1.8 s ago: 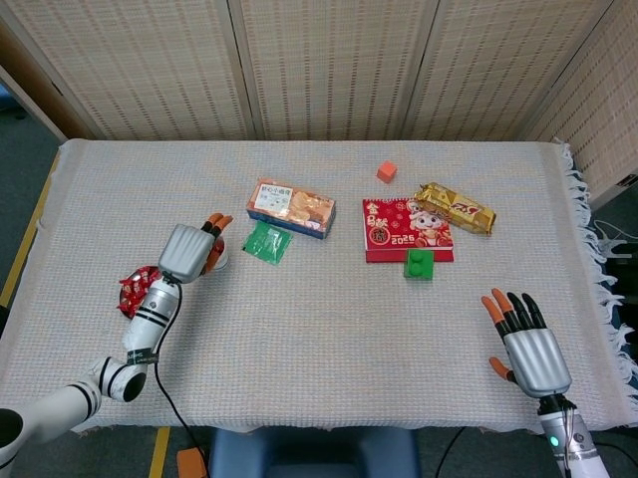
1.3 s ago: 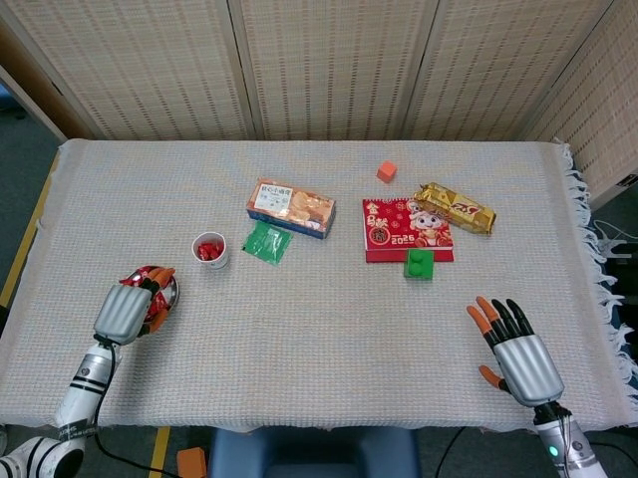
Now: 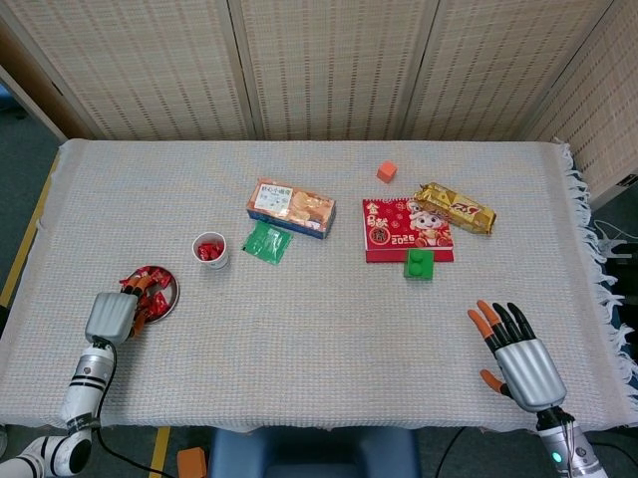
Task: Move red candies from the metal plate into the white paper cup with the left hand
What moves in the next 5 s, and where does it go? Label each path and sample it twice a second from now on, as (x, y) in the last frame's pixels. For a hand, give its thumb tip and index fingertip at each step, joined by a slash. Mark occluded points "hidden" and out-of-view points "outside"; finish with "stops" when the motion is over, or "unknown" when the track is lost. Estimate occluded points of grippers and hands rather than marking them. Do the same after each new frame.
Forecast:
red wrapped candy: (138, 288) (138, 288) (141, 289) (143, 292) (143, 292) (142, 290) (141, 286) (174, 256) (211, 245) (216, 247) (216, 248)
left robot hand: (146, 313)/(151, 278) (146, 309)/(154, 277) (148, 307)/(157, 285) (151, 304)/(154, 291) (151, 303)/(152, 292) (148, 300)/(149, 288) (148, 296)/(149, 283) (181, 259)/(180, 246) (213, 250)/(216, 238) (213, 249)/(221, 223) (182, 270)/(192, 233)

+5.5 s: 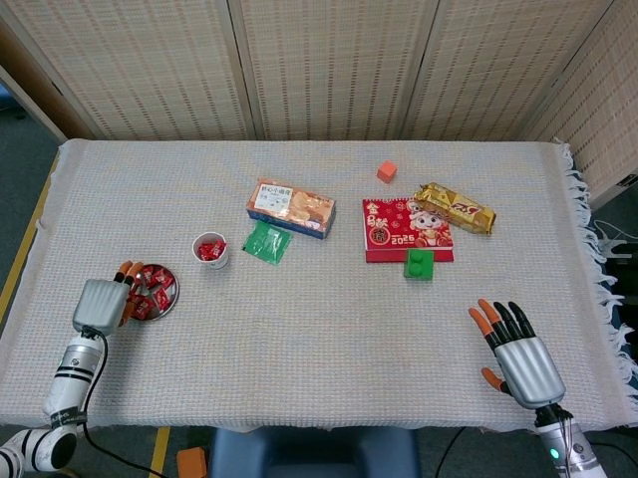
red wrapped candy: (130, 286) (132, 285) (133, 285) (133, 285) (134, 285) (133, 283) (133, 279) hidden (218, 243) (216, 245) (212, 245)
left robot hand: (133, 303)/(142, 264) (119, 304)/(125, 276) (124, 297)/(128, 277) (128, 296)/(132, 280) (132, 295)/(136, 281) (134, 293)/(136, 281) (144, 282)/(147, 268) (187, 252)/(192, 236) (214, 246)/(218, 228) (218, 248)/(225, 222) (192, 284)/(203, 254)

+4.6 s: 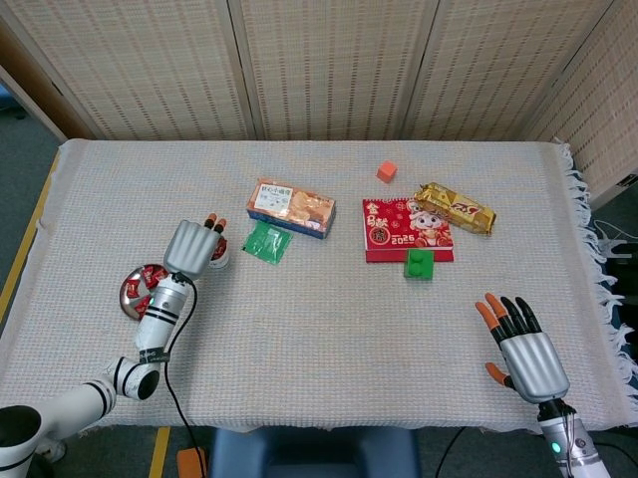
red wrapped candy: (145, 307) hidden hidden hidden (151, 303) (150, 303) (148, 300) (145, 296) (137, 292) (137, 292) (141, 284)
left robot hand: (217, 248)/(225, 220) (185, 293)/(197, 262) (154, 316)/(164, 286) (151, 315)/(158, 291) (150, 312)/(154, 293) (149, 311)/(151, 294) (148, 310)/(150, 293) (147, 310)/(149, 292) (139, 310)/(141, 291) (138, 307)/(141, 289) (144, 295)/(147, 279)

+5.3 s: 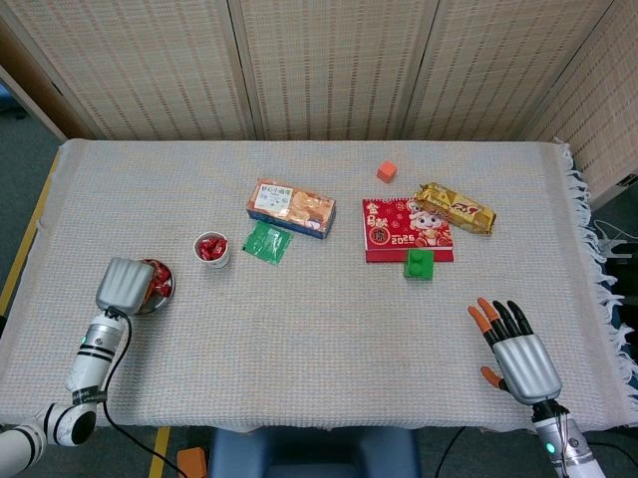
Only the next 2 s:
red wrapped candy: (148, 273) (204, 239) (218, 239) (226, 241) (216, 243)
left robot hand: (153, 283)/(155, 267) (207, 248)/(212, 228) (219, 244)/(225, 222) (227, 242)/(234, 217) (217, 240)/(226, 211)

